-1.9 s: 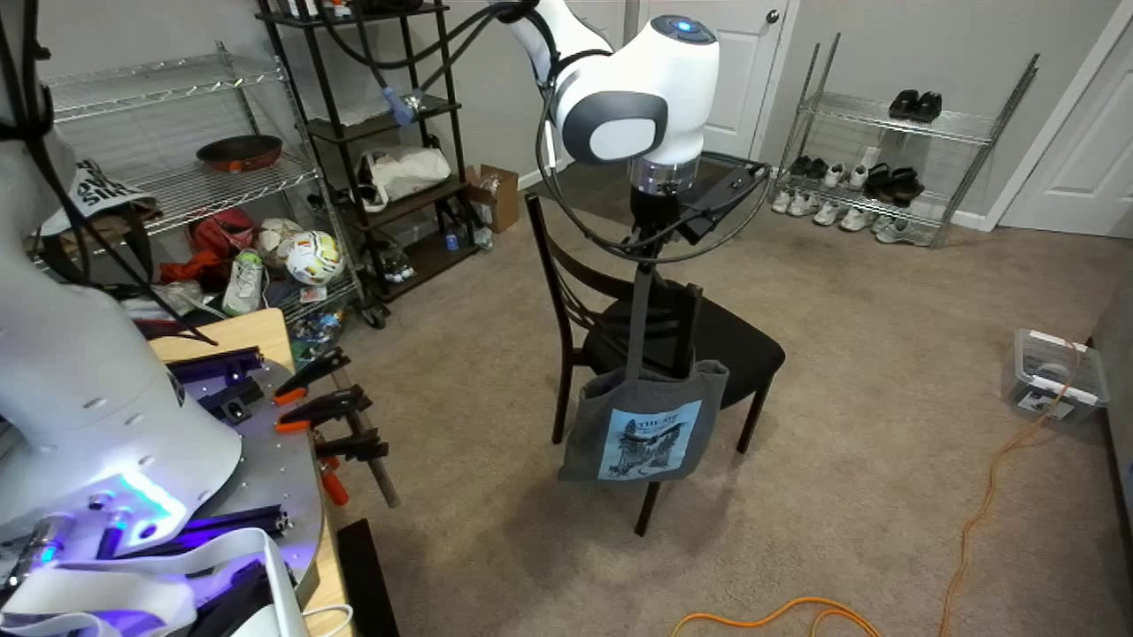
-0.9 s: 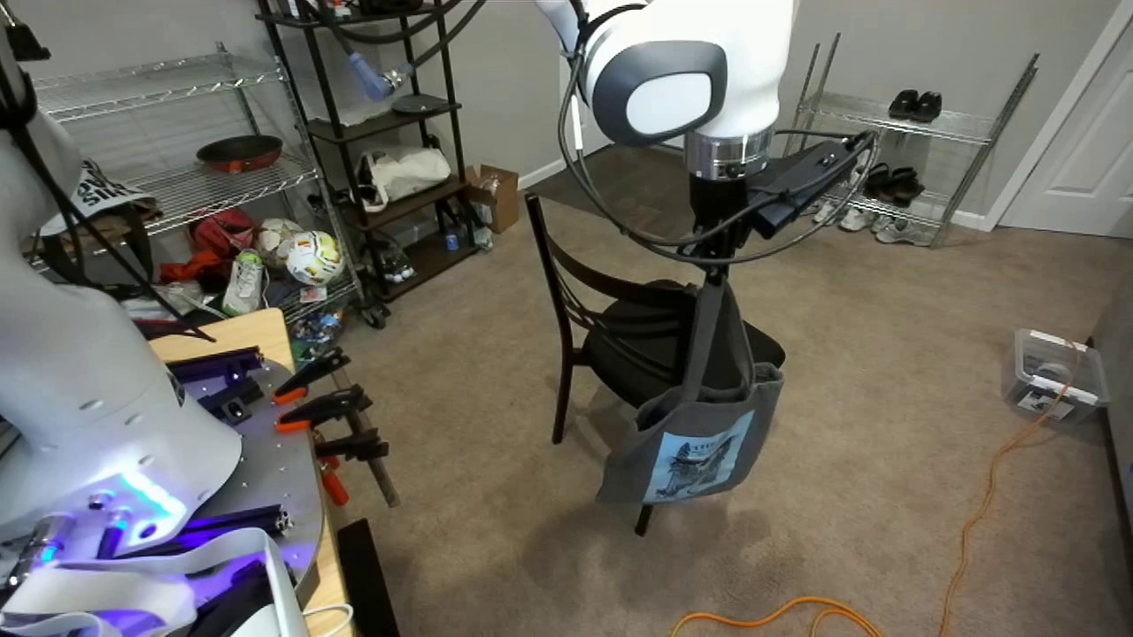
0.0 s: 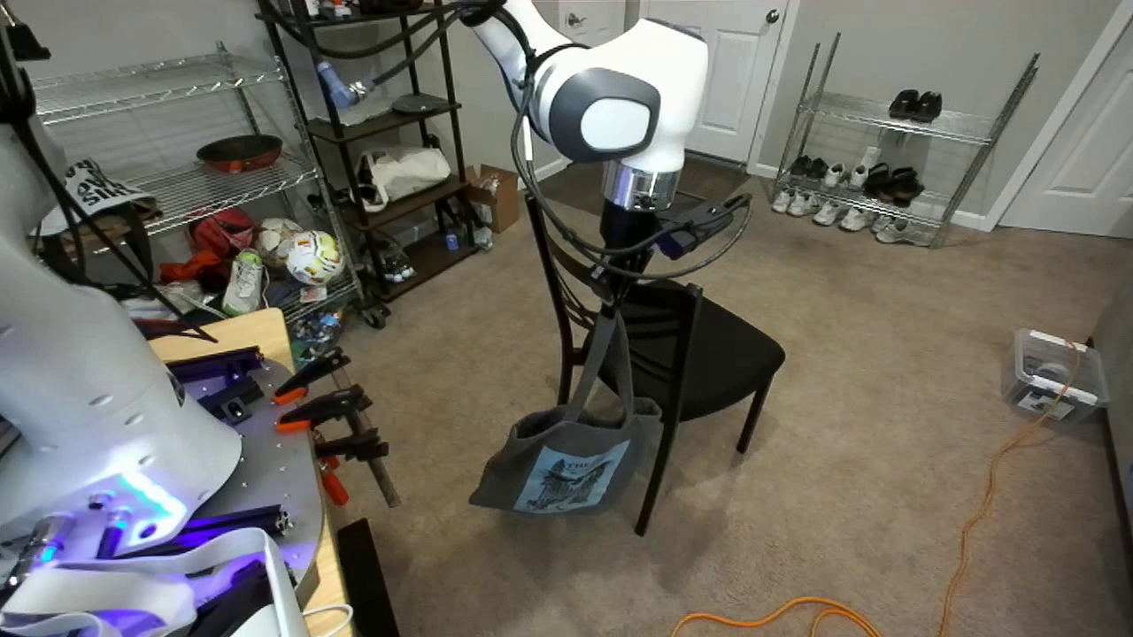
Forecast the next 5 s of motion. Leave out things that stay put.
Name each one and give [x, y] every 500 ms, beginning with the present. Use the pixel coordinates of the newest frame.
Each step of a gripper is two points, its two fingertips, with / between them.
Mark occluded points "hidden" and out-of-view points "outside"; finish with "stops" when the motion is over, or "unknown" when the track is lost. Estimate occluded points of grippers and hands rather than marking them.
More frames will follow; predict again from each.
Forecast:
gray tote bag with blue print: [574, 444] [598, 439] [559, 448] [553, 417] [546, 386] [540, 357] stops
gripper: [611, 315]/[608, 316] [582, 311]/[580, 313] [579, 302]/[577, 304] [572, 281]/[570, 283] [550, 252]/[548, 254] [540, 220]/[539, 221] [522, 210]/[521, 211] stops

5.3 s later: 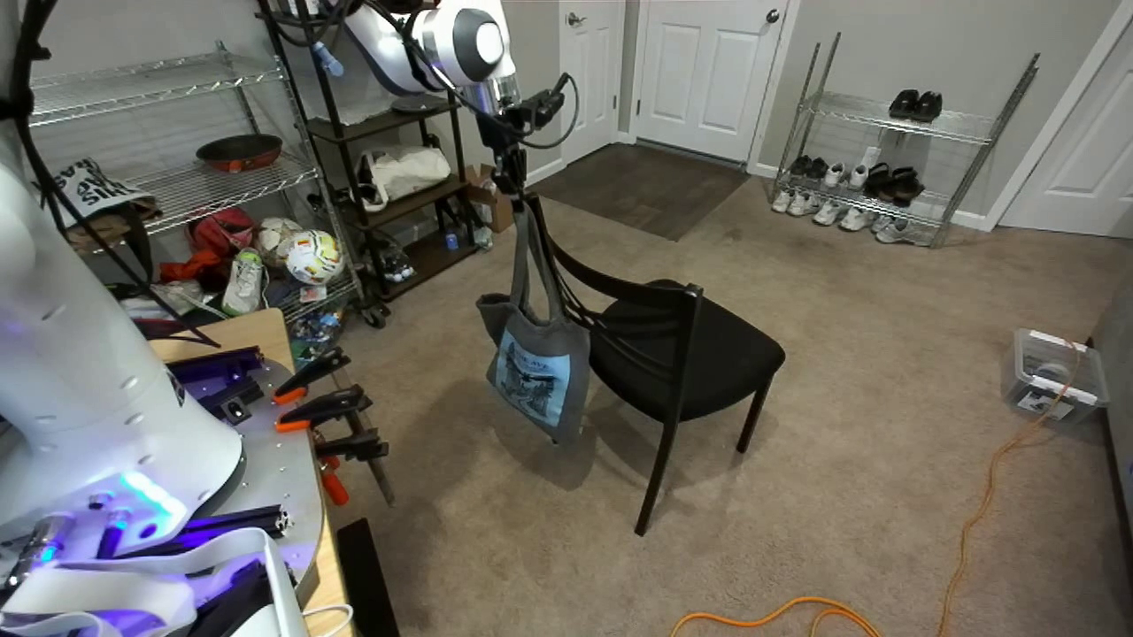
gray tote bag with blue print: [538, 350] [533, 341] [524, 324] [519, 316] [517, 306] [506, 285] [513, 285] [527, 289] [520, 288] [519, 290] [514, 283]
gripper: [521, 209]/[520, 210] [518, 200]/[517, 201] [501, 185]/[500, 187] [500, 176]/[499, 178] [499, 168]/[498, 170] [483, 158]/[483, 160] [501, 153]/[500, 155] [514, 150]/[513, 152] [515, 147]/[515, 148] stops

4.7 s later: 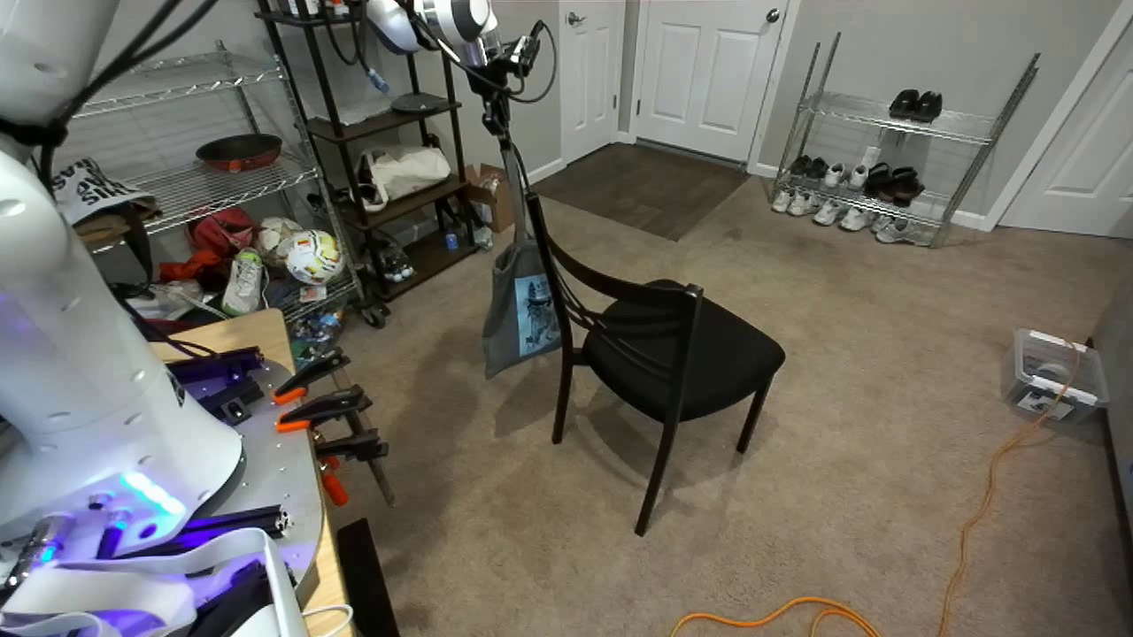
gray tote bag with blue print: [522, 292] [509, 277] [523, 289] [518, 292] [528, 290] [521, 284] [529, 285] [538, 288] [547, 290] [536, 290] [536, 291]
gripper: [508, 146]/[507, 147] [510, 140]/[510, 142] [512, 138]/[511, 140] [514, 136]/[513, 138] [518, 142]/[517, 144] [508, 137]/[507, 140] [517, 130]/[515, 132] [537, 135]/[535, 138] [549, 143]/[547, 145] [536, 135]/[534, 137] [546, 133]/[544, 135]

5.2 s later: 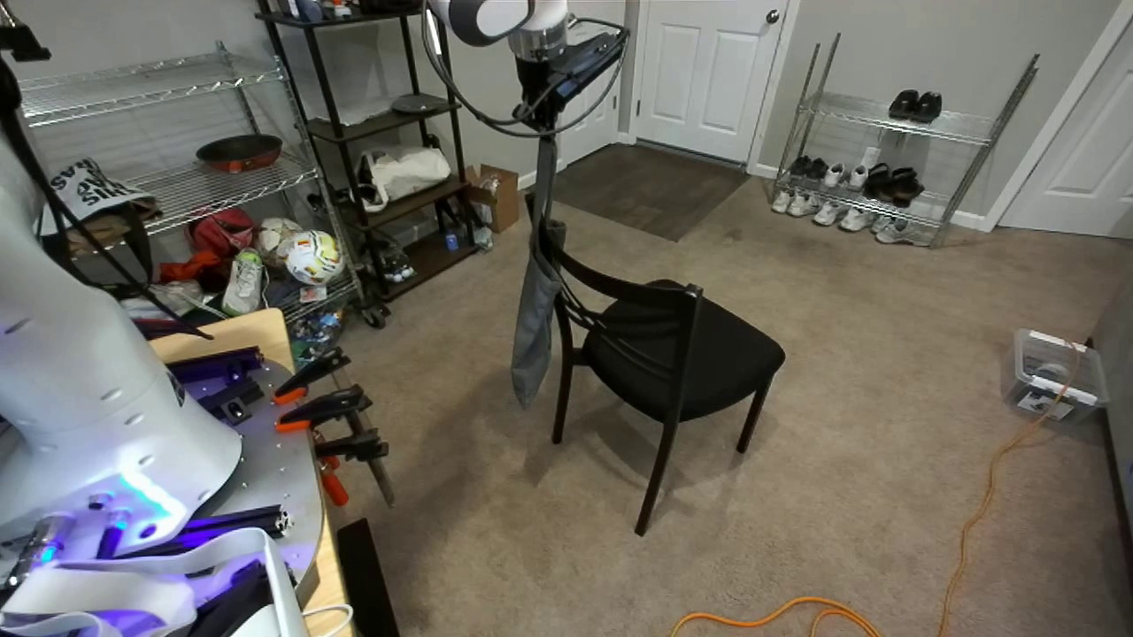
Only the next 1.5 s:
gray tote bag with blue print: [538, 292] [538, 293] [538, 296] [542, 325]
gripper: [549, 136]/[546, 138] [549, 138]/[546, 140] [555, 146]/[552, 148] [562, 163]/[550, 170]

